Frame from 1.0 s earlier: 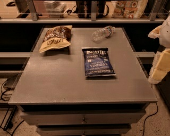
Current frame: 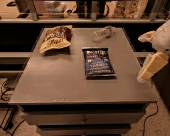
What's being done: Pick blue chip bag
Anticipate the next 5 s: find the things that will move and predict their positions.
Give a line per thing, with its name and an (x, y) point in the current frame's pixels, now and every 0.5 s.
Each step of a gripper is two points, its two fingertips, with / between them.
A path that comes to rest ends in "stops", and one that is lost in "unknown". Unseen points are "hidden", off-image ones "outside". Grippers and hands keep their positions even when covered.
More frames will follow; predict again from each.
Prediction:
blue chip bag: (98, 62) (98, 62) (98, 62) (98, 62) (98, 62) (98, 62) (98, 62) (100, 58) (101, 55) (101, 49) (102, 50)
robot gripper: (140, 80)/(139, 39) (123, 79)/(124, 42) (108, 76)/(112, 42) (101, 77)/(107, 46) (97, 77)/(103, 53) (98, 73)/(102, 57) (99, 69)/(102, 57) (101, 65)/(104, 54) (103, 61)/(106, 50) (103, 55)/(106, 44) (104, 56)/(107, 45)

